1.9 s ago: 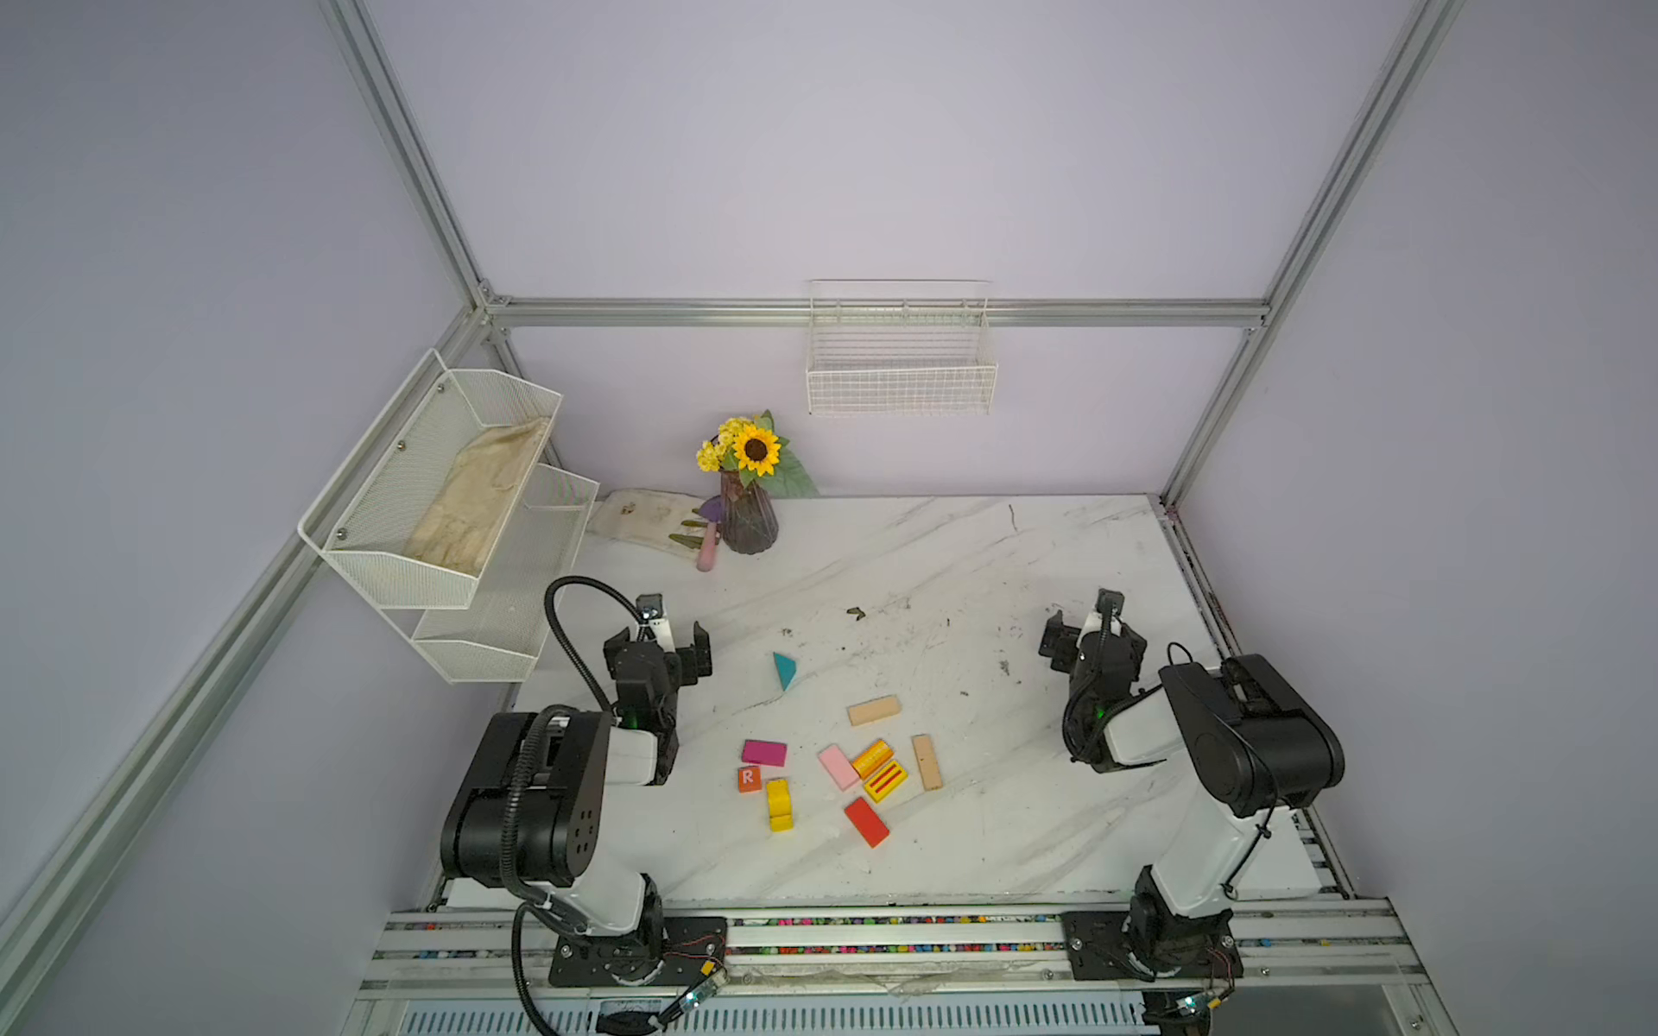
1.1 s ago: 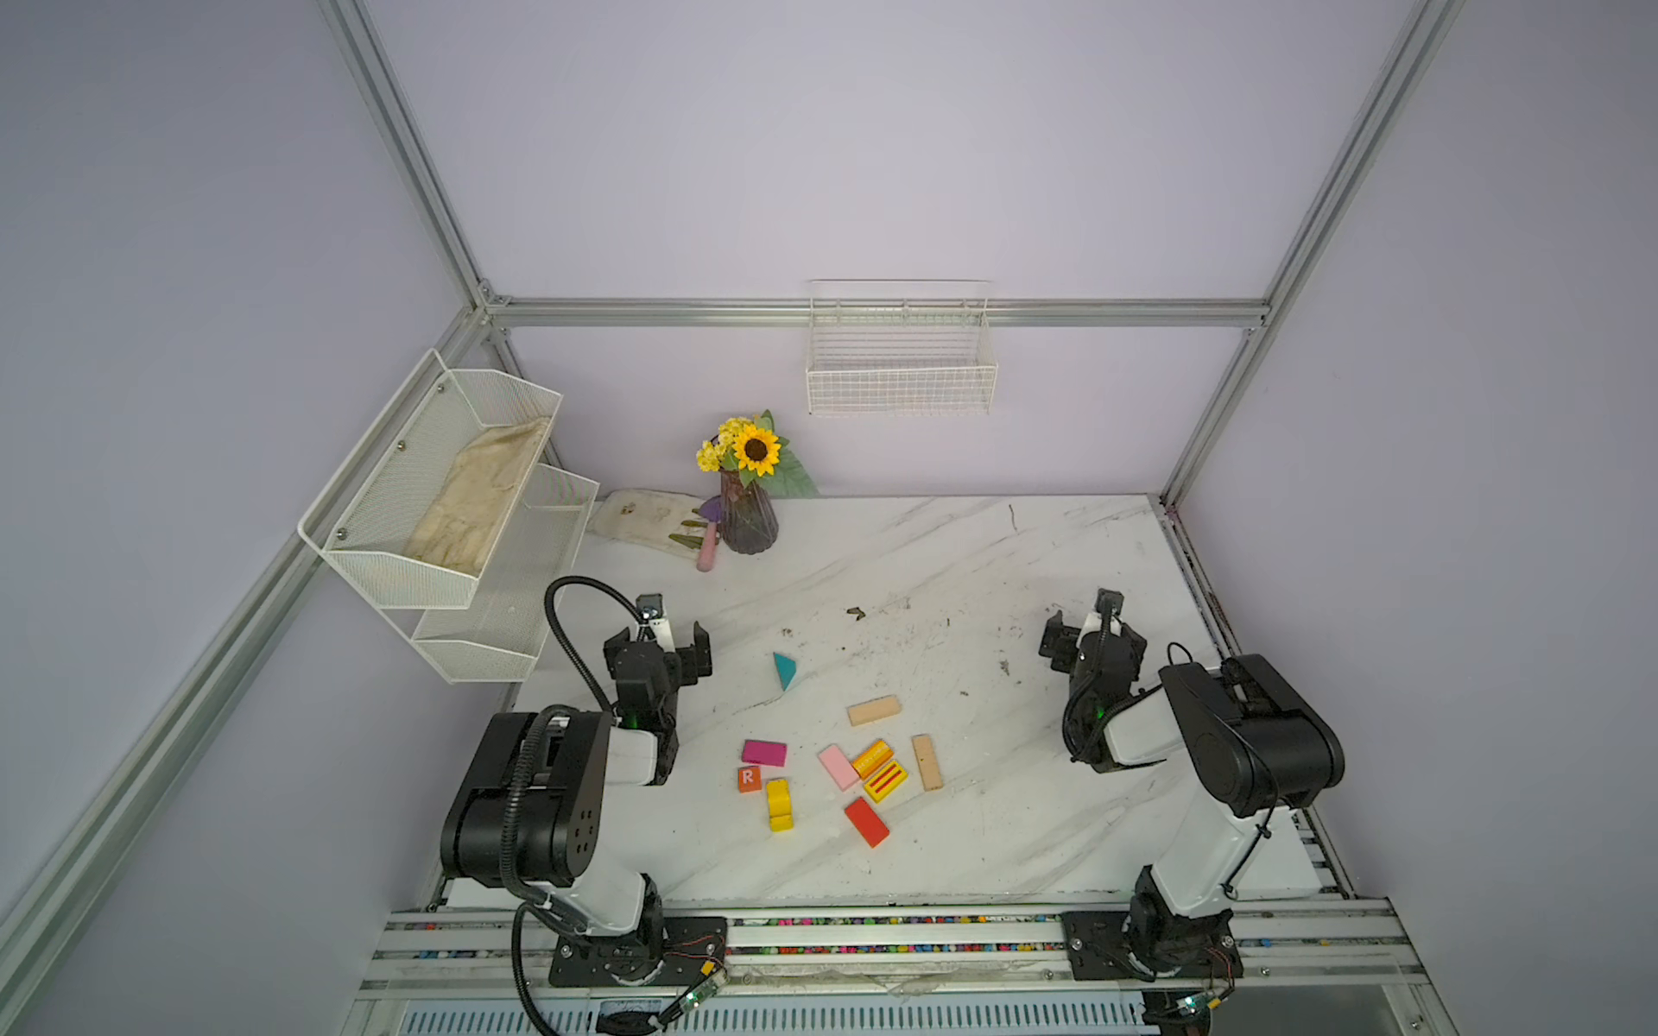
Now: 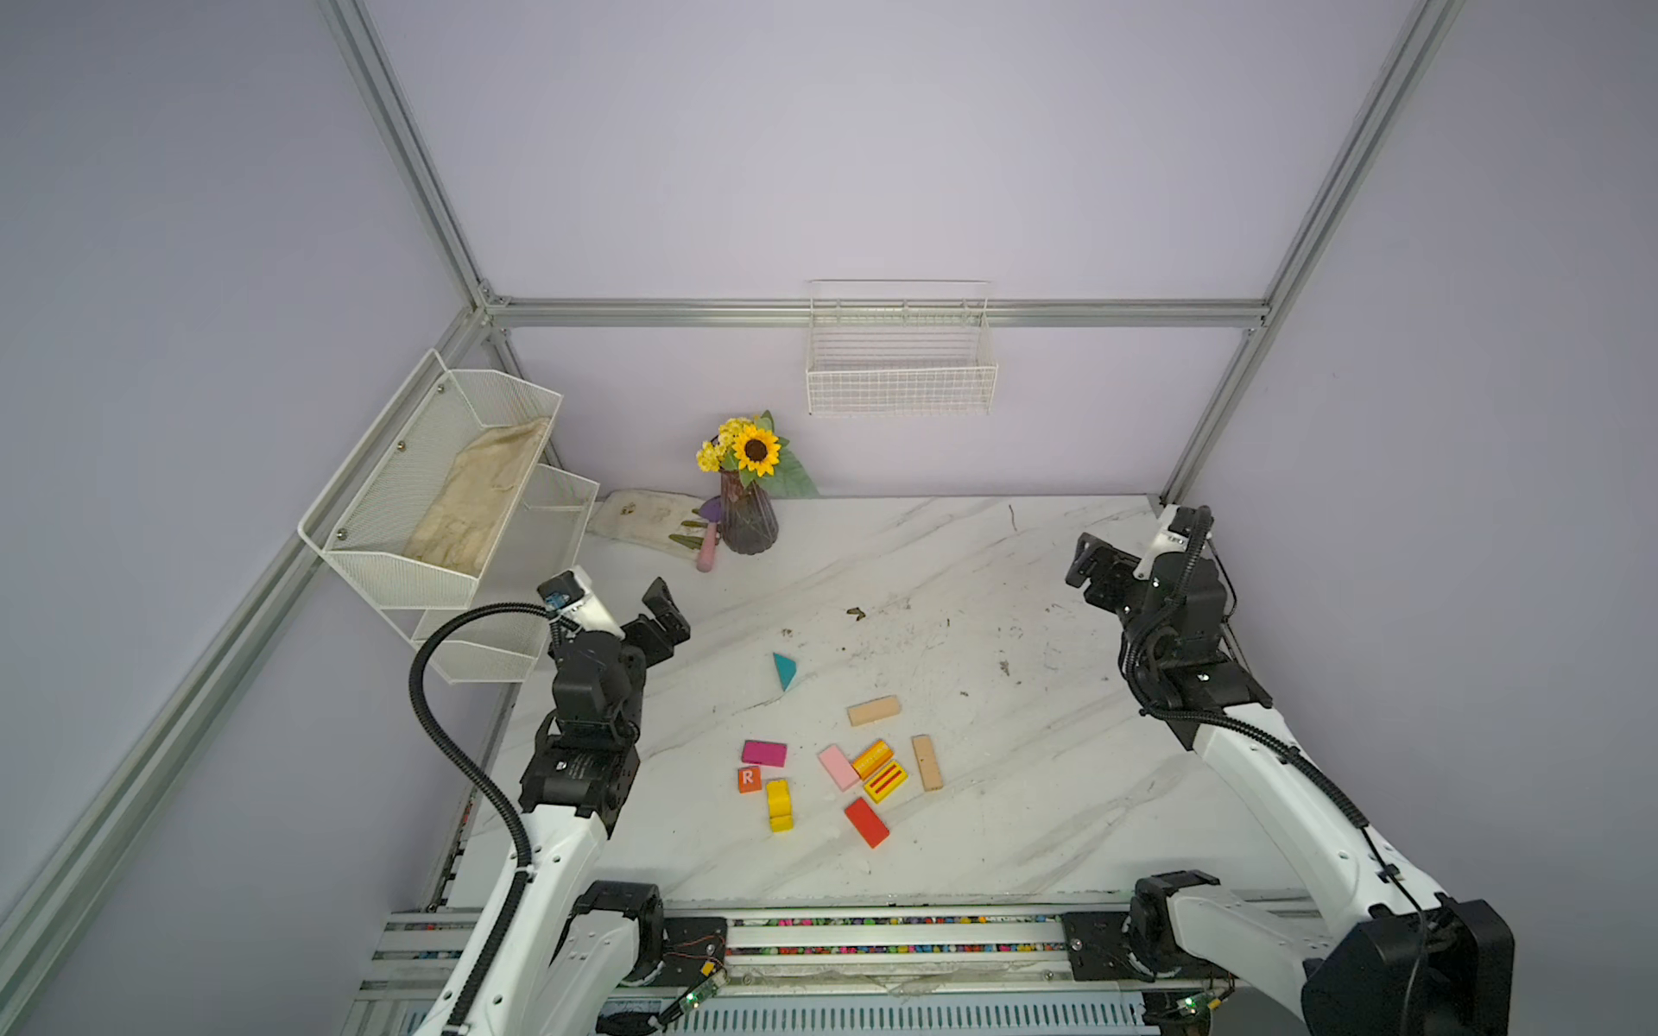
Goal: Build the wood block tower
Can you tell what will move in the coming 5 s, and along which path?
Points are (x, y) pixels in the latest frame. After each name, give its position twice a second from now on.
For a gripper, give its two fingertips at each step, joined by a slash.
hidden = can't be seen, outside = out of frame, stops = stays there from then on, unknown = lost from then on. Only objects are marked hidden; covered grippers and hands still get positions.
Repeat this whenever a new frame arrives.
yellow arch block: (780, 805) (780, 805) (780, 805) (780, 805) (772, 813) (764, 808) hidden hidden (754, 818) (770, 807) (859, 689)
left gripper: (598, 593)/(661, 580) (598, 645)/(624, 619) (627, 650)/(653, 637) stops
right gripper: (1080, 536)/(1140, 549) (992, 647)/(997, 611) (896, 681)/(894, 645) (829, 759)/(816, 723) (788, 805)/(775, 777) (777, 837)/(759, 803) (769, 847)/(754, 813) (773, 838)/(759, 810) (765, 832)/(762, 807) (771, 820)/(778, 794) (857, 704)/(866, 676)

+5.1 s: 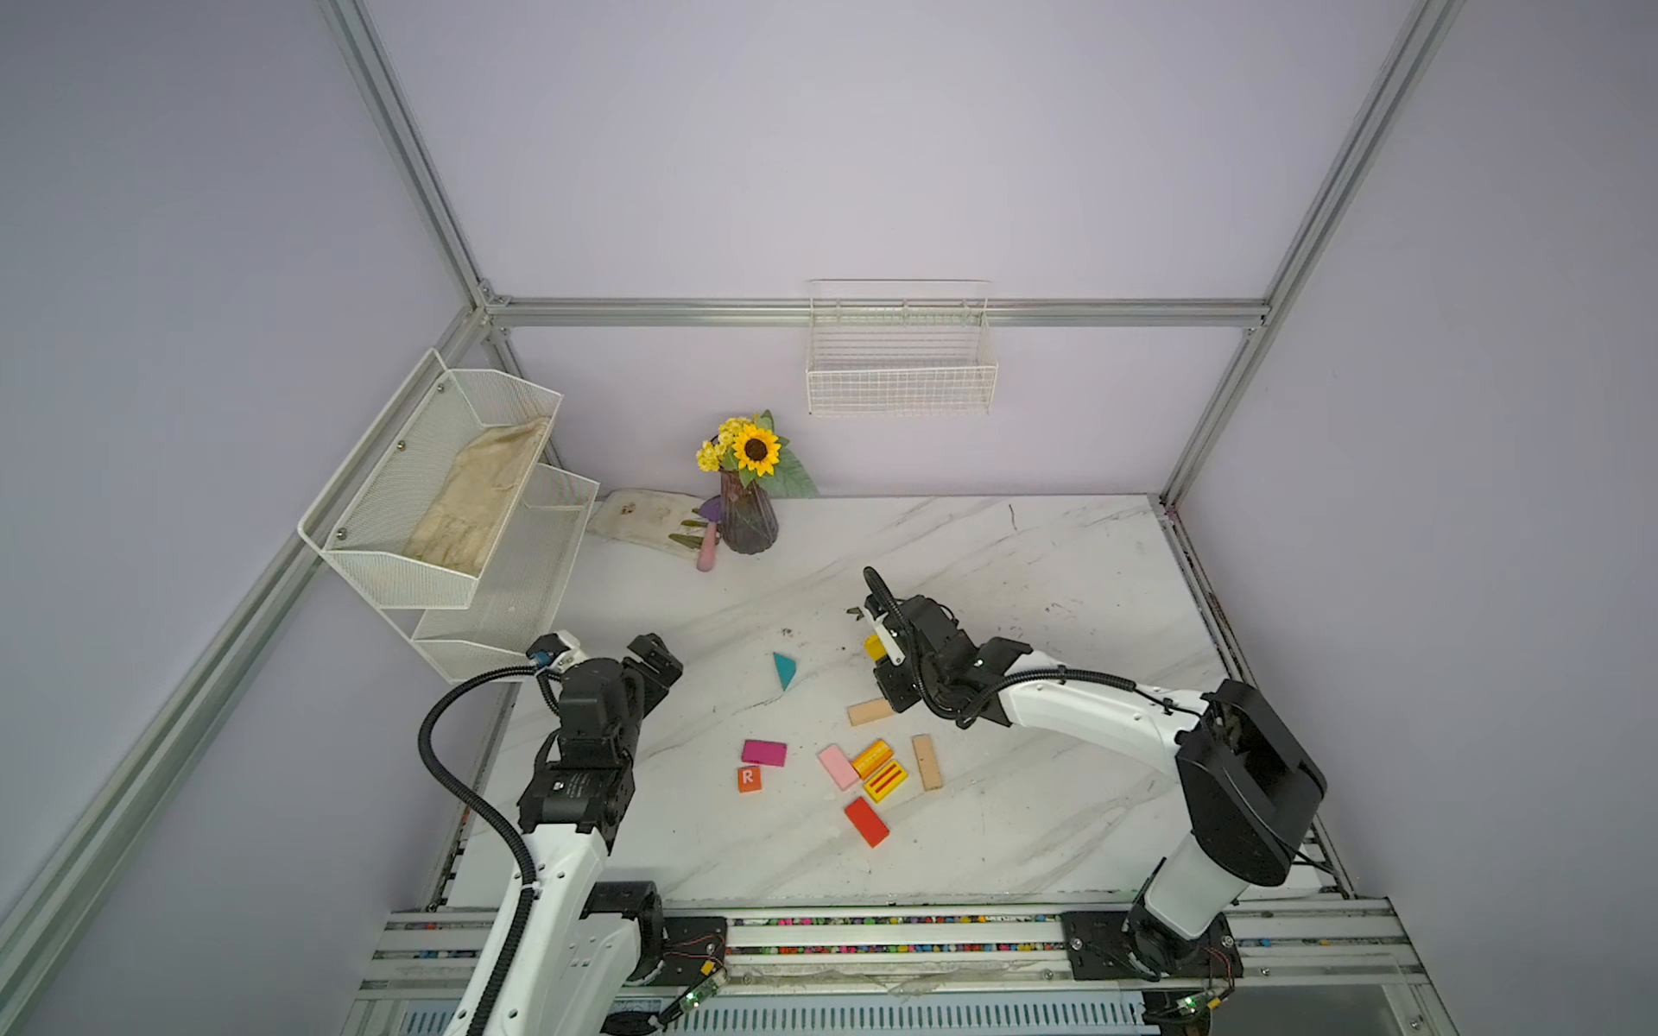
yellow arch block: (883, 655) (903, 647) (908, 647) (914, 642) (916, 637) (915, 632) (916, 626) stops
left gripper: (627, 647)/(655, 635) (630, 645)/(658, 632) (630, 645)/(658, 632) (630, 644)/(658, 631) (634, 640)/(664, 625) (644, 634)/(676, 617) (651, 631)/(685, 614) (655, 629)/(690, 613) (656, 626)/(692, 611) (659, 624)/(695, 609) (665, 632)/(702, 621)
right gripper: (881, 671)/(891, 642) (897, 663)/(908, 635) (903, 663)/(911, 635) (912, 658)/(918, 630) (916, 653)/(922, 624) (913, 647)/(920, 619) (914, 641)/(921, 613) (918, 636)/(923, 607) stops

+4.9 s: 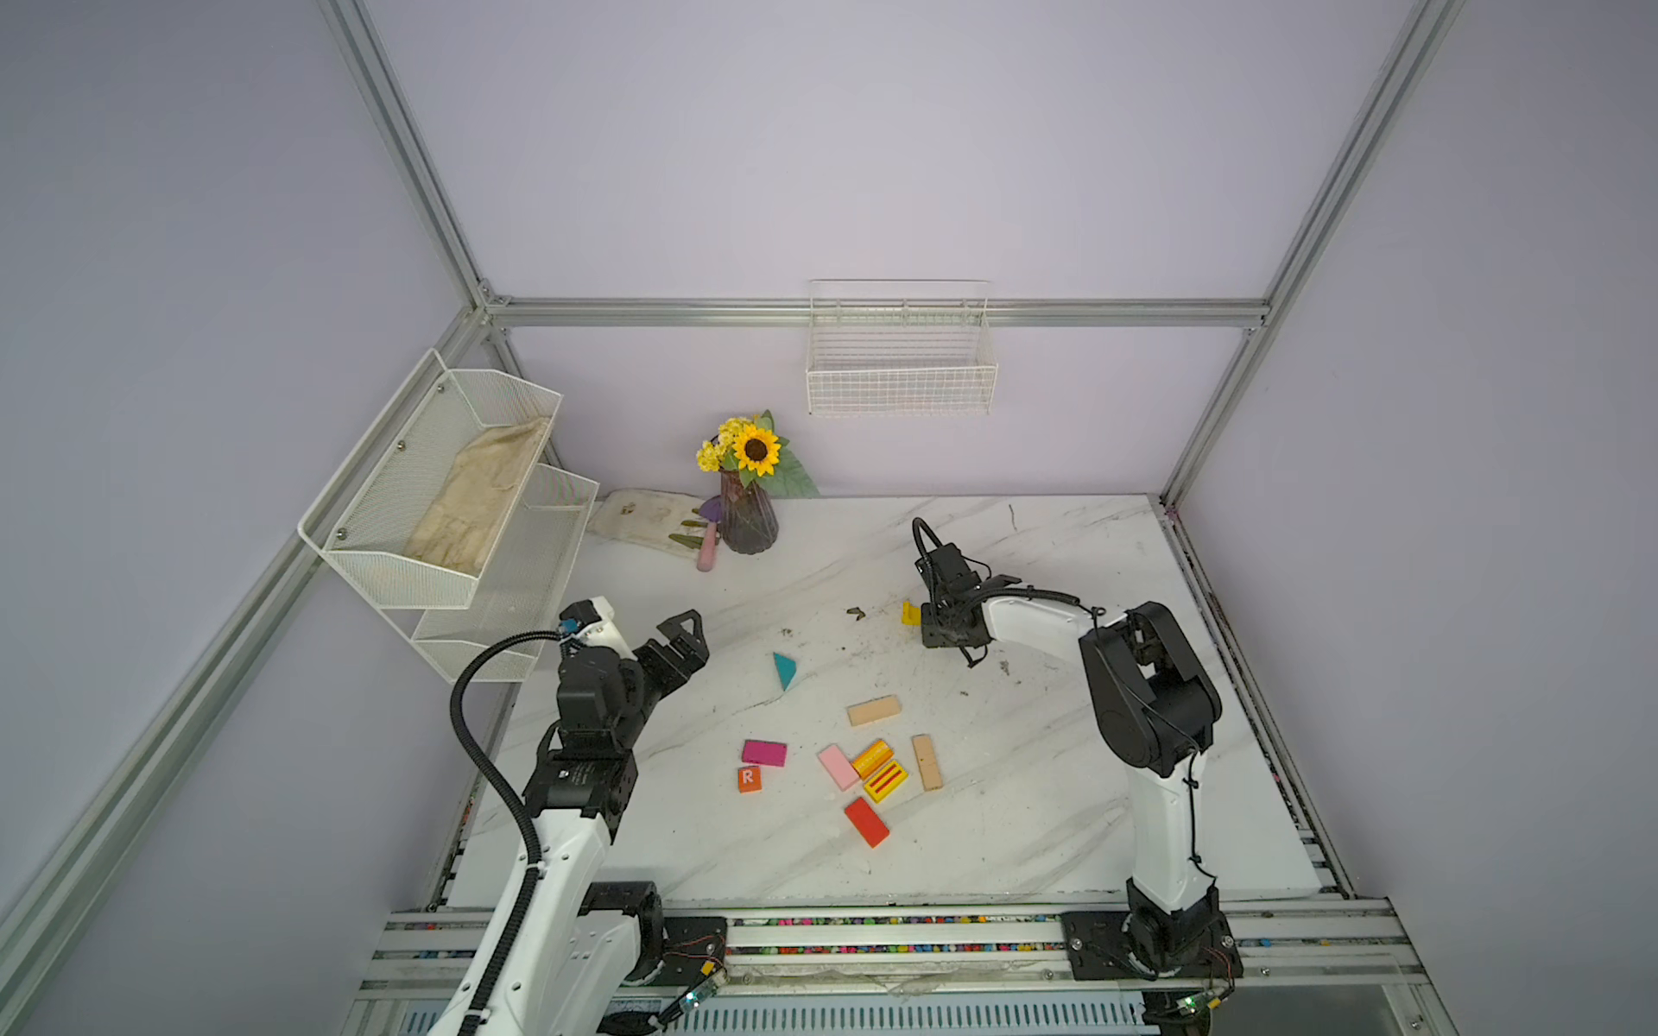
natural wood rectangular block: (927, 761) (927, 761) (927, 761) (927, 761) hidden hidden hidden hidden hidden (925, 689) (925, 689)
left gripper: (661, 624)/(697, 611) (679, 653)/(715, 647) (668, 686)/(700, 676) (676, 689)/(705, 681) (673, 692)/(702, 686) stops
right gripper: (927, 632)/(933, 601) (935, 663)/(933, 624) (925, 702)/(922, 663) (901, 756)/(920, 728) (909, 774)/(943, 761) (915, 769)/(940, 761) (914, 742)/(936, 732) (904, 709)/(921, 690) (916, 713)/(929, 692) (925, 704)/(935, 679) (940, 712)/(946, 676)

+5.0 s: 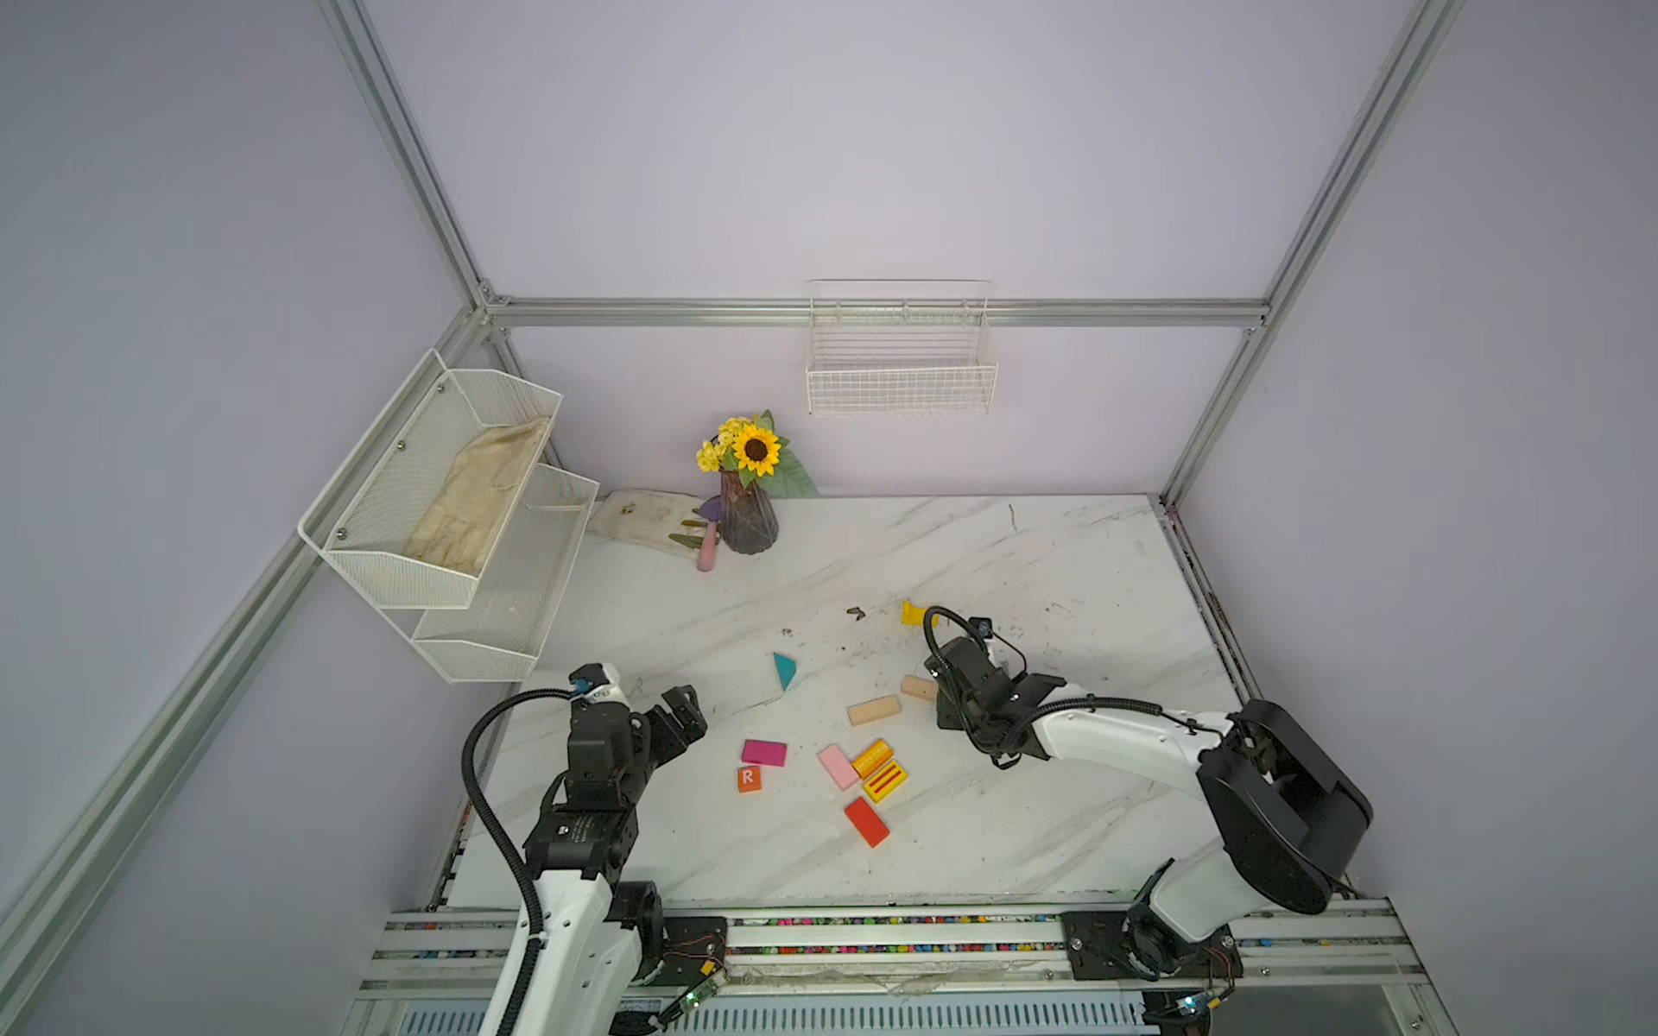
left gripper: (663, 694)/(692, 686) (630, 704)/(653, 694) stops
right gripper: (940, 712)/(946, 676) (966, 689)/(979, 647) (917, 697)/(932, 661) (911, 706)/(927, 673) (896, 697)/(917, 668) (896, 699)/(912, 673) (909, 712)/(921, 686) (921, 714)/(930, 688) (928, 707)/(936, 678) (925, 707)/(933, 671) (907, 700)/(914, 666)

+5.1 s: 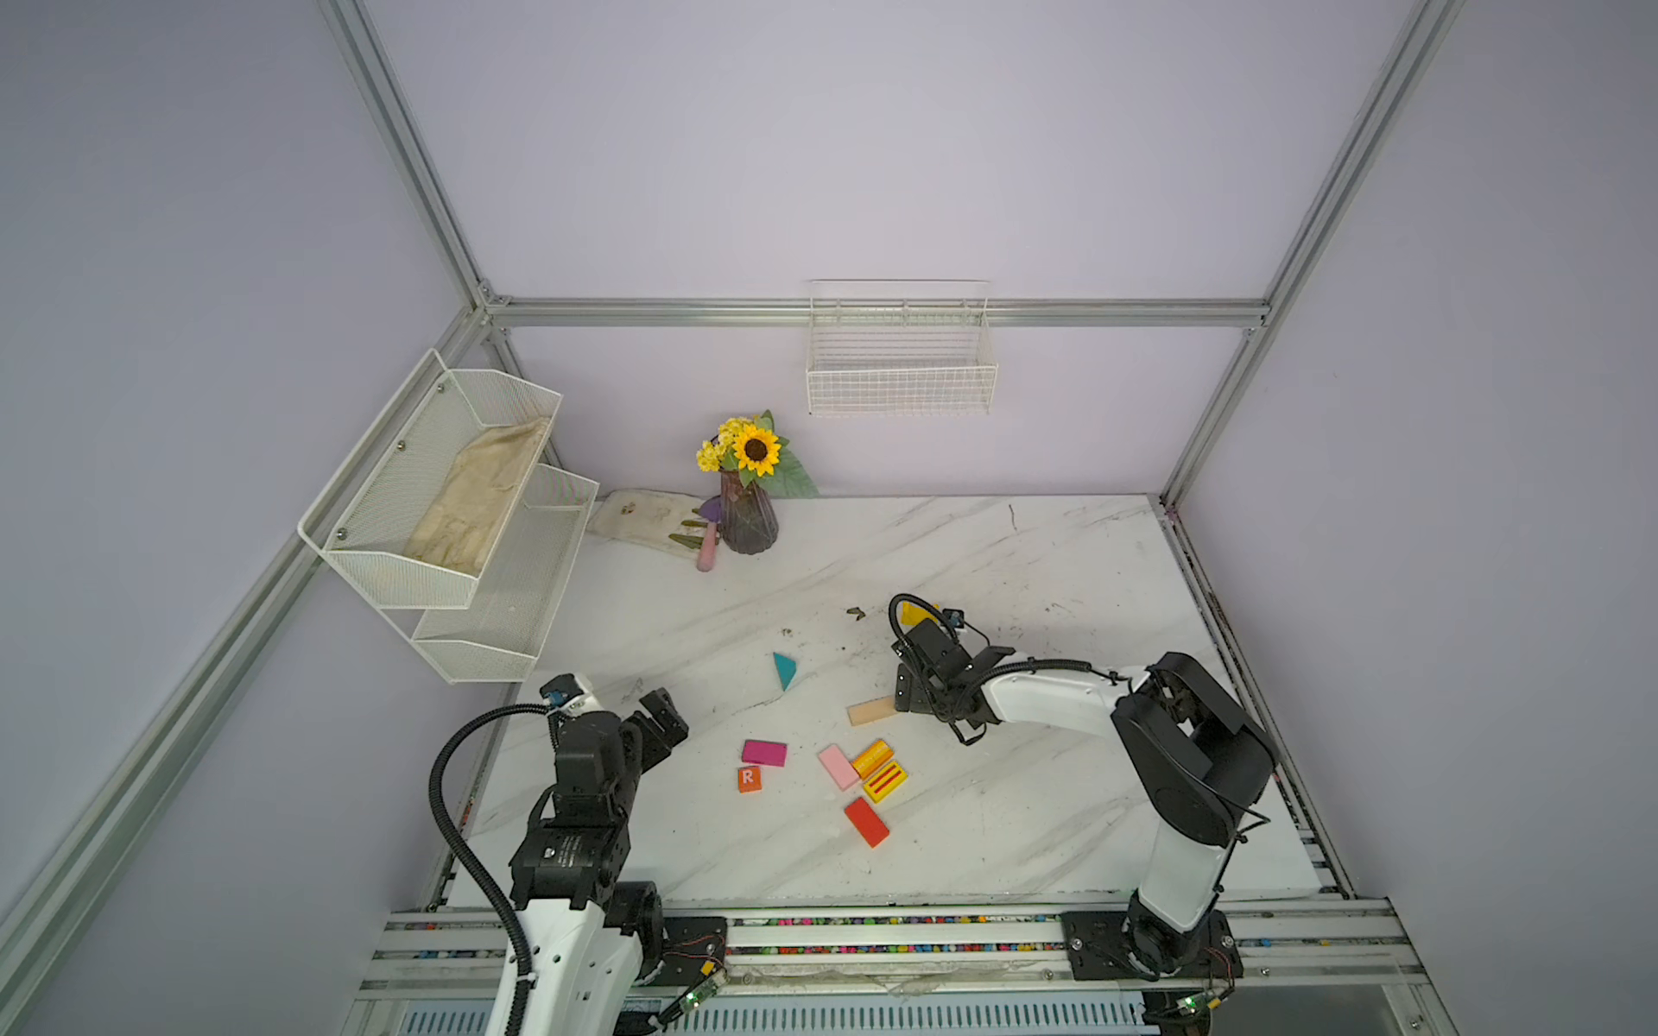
left gripper: (637, 702)/(663, 689) (649, 698)/(675, 686) (705, 685)/(727, 684) (747, 712)/(768, 691) stops
right gripper: (904, 699)/(912, 666) (902, 697)/(909, 668) (904, 695)/(911, 670) (910, 675)/(916, 652) (911, 626)/(916, 603) (910, 591)/(915, 567) (909, 598)/(915, 574) (902, 603)/(907, 580) stops

